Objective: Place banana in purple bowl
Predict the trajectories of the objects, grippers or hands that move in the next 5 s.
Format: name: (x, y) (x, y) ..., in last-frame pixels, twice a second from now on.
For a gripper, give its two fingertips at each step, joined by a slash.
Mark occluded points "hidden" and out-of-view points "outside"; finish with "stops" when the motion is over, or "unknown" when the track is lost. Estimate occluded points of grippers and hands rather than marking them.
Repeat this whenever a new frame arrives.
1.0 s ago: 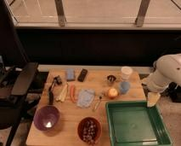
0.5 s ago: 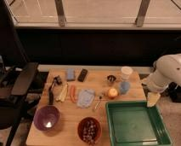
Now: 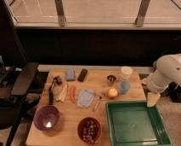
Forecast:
robot's right gripper: (148, 106)/(140, 85) (148, 106)/(140, 85) (148, 106)/(140, 85) (135, 92)/(120, 76) (122, 89)/(106, 74) (121, 88)/(104, 75) (103, 85)/(85, 73) (87, 86)/(70, 76) (80, 91)/(64, 80) (79, 91)/(63, 80) (71, 94)/(56, 84)

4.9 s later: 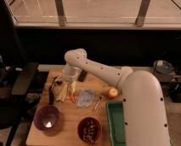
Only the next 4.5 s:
yellow banana: (62, 93) (62, 93) (62, 93) (62, 93) (62, 93) (64, 90) (64, 97) (53, 111) (42, 118) (43, 118)
robot's right gripper: (72, 94)/(57, 83) (69, 96)/(55, 86) (67, 99)/(55, 88) (66, 100)/(57, 91) (62, 95)/(60, 94) (66, 90)/(65, 89) (67, 97)/(66, 96) (57, 111)/(54, 110) (52, 121)/(35, 116) (54, 122)/(34, 115)

